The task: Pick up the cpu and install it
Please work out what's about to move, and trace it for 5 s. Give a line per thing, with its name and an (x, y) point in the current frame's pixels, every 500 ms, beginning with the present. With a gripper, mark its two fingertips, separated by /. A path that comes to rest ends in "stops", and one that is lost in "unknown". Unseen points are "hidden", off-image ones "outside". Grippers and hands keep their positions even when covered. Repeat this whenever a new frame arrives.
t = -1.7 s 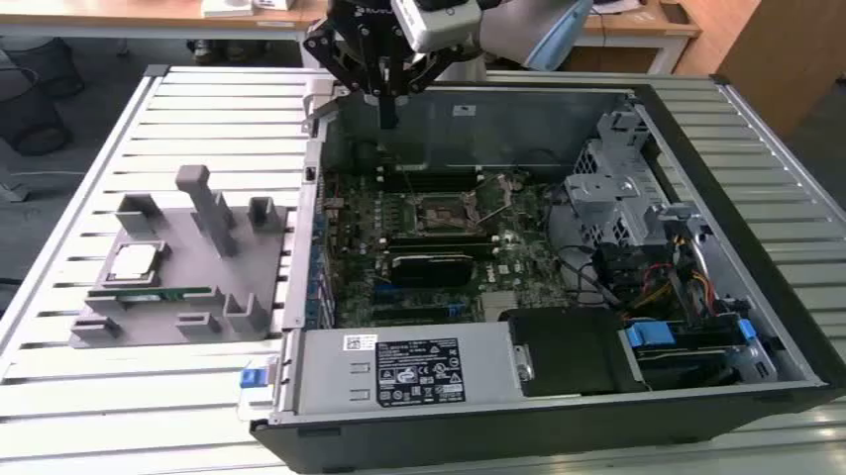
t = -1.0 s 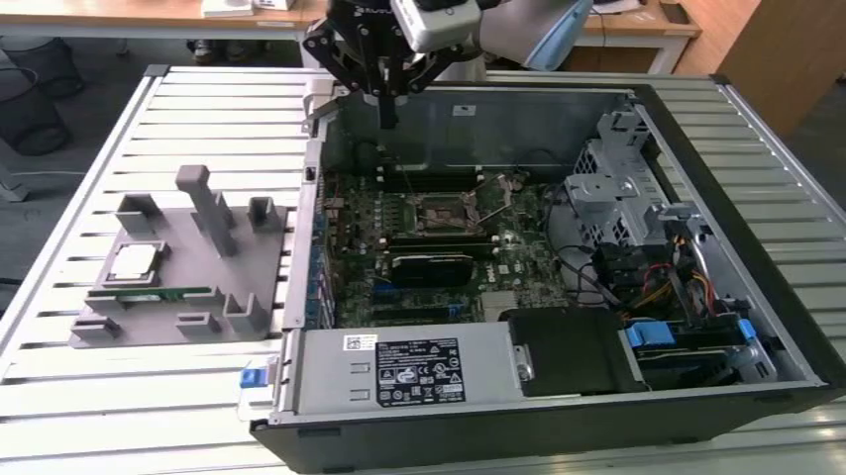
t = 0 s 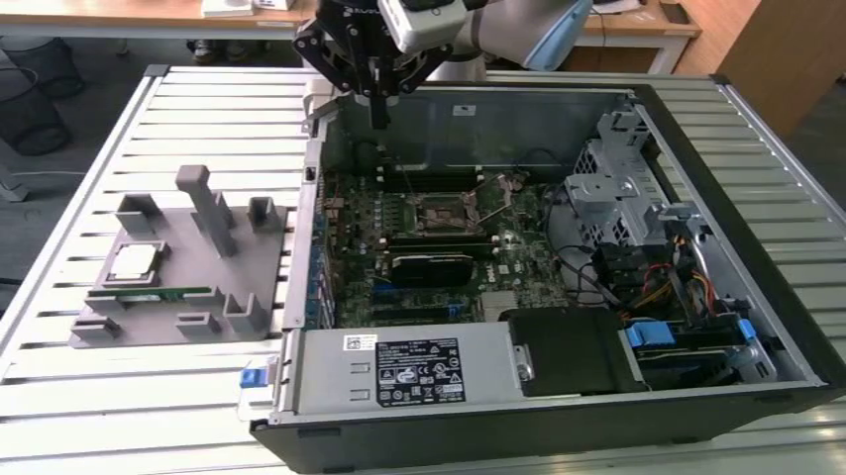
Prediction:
gripper: (381, 131)/(381, 131) (374, 132)/(373, 132) (367, 132)/(367, 132) (362, 133)/(361, 133) (356, 134)/(356, 134) (348, 134)/(347, 134) (340, 135)/(339, 135) (333, 135)/(332, 135) (326, 136)/(325, 136) (318, 136)/(317, 136) (310, 137)/(309, 137)

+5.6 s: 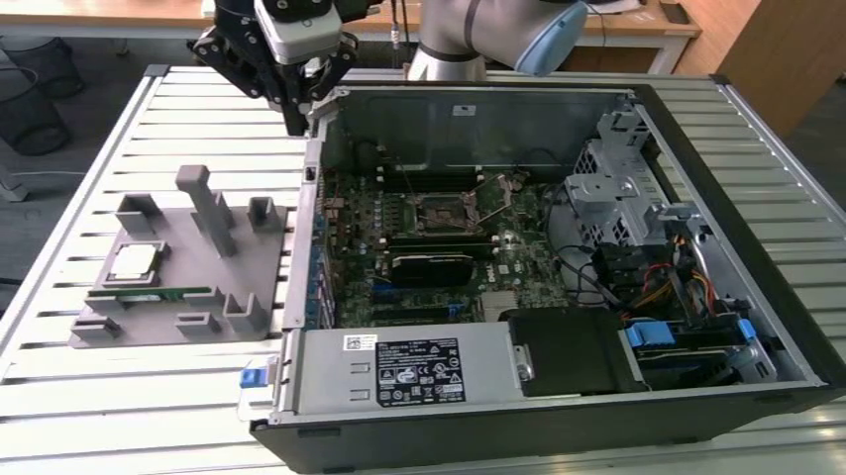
gripper: (302, 138)/(301, 138) (294, 139)/(294, 139) (285, 140)/(284, 140) (276, 141)/(276, 141) (268, 141)/(267, 141) (260, 142)/(259, 142) (252, 143)/(251, 143) (243, 144)/(242, 144) (234, 144)/(234, 144) (226, 145)/(225, 145) (218, 146)/(218, 146)

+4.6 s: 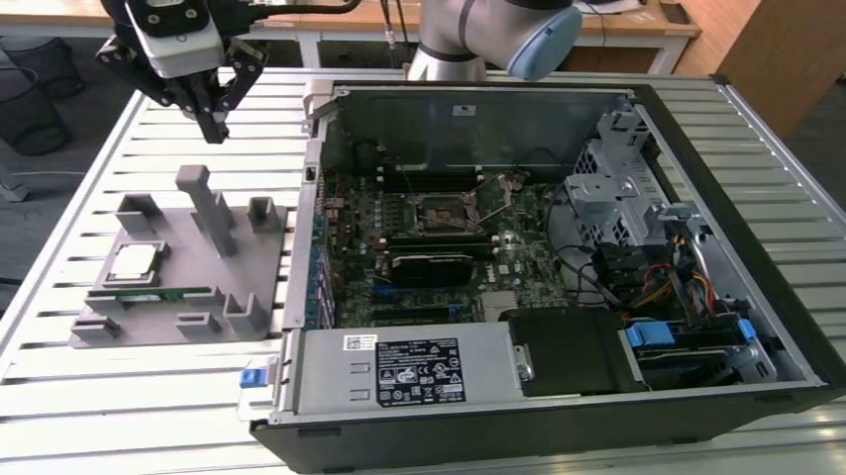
gripper: (224, 145)/(223, 145) (217, 147)/(216, 146) (209, 147)/(209, 147) (202, 148)/(201, 148) (193, 149)/(192, 149) (184, 150)/(184, 150) (177, 151)/(176, 151) (169, 152)/(168, 152) (159, 153)/(158, 153) (149, 154)/(148, 154) (139, 155)/(138, 155)

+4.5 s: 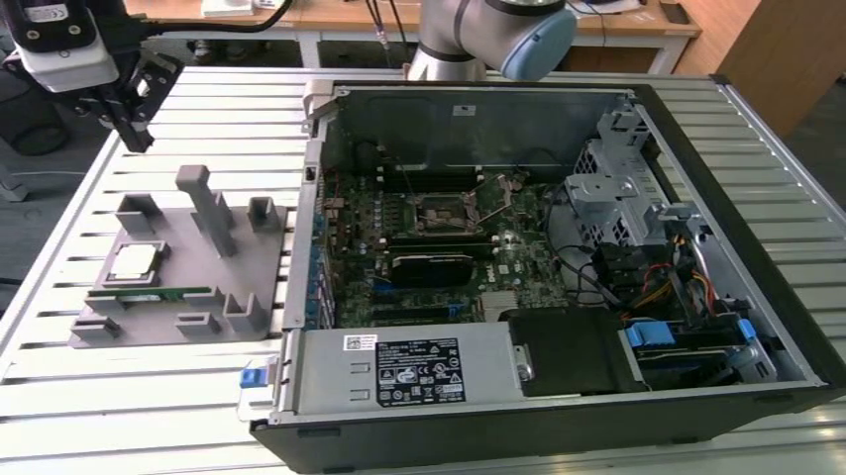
gripper: (149, 154)/(148, 154) (139, 155)/(138, 155) (129, 156)/(128, 156) (117, 156)/(116, 156) (104, 157)/(103, 157) (94, 158)/(93, 158) (83, 159)/(83, 159) (74, 159)/(73, 159) (65, 160)/(65, 160) (60, 161)/(59, 161) (55, 161)/(55, 161)

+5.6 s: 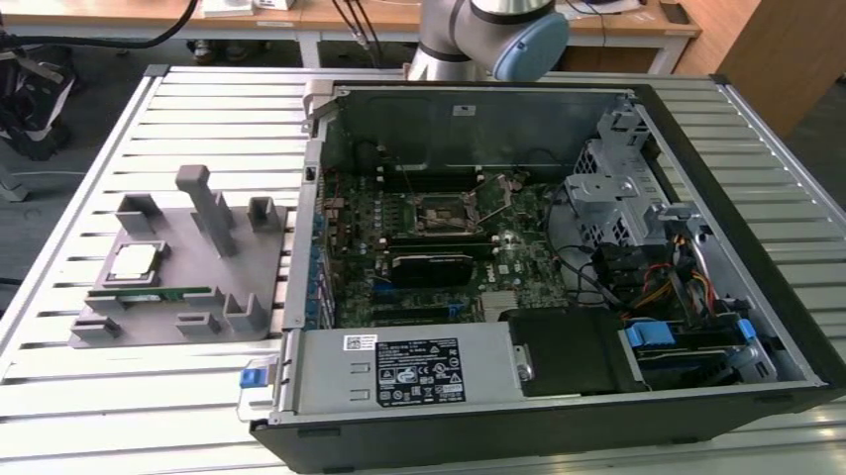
gripper: (54, 163)/(53, 163) (54, 165)/(54, 165) (58, 169)/(57, 169) (61, 173)/(60, 173) (63, 175)/(62, 174) (74, 179)/(57, 178) (88, 185)/(49, 183) (99, 187)/(41, 185) (101, 189)/(43, 188) stops

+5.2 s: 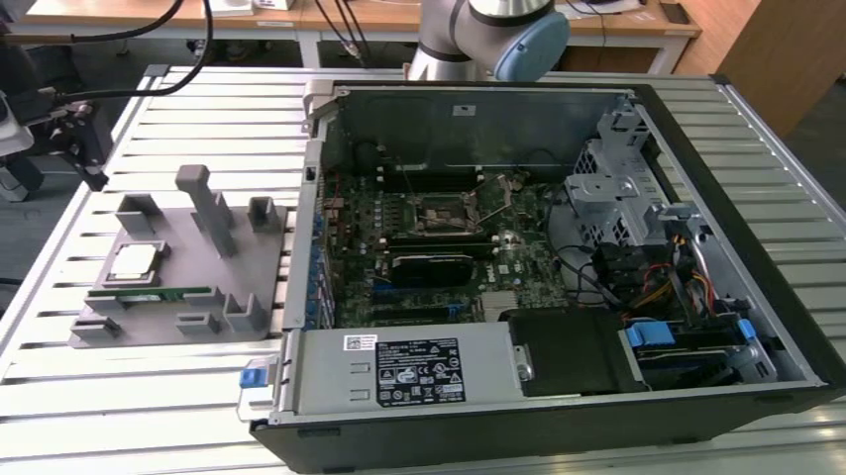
gripper: (104, 192)/(47, 191) (106, 194)/(50, 193) (109, 197)/(54, 197) (113, 202)/(58, 202) (116, 208)/(62, 208) (118, 211)/(64, 212) (120, 215)/(66, 215) (122, 218)/(69, 219) (124, 221)/(71, 222) stops

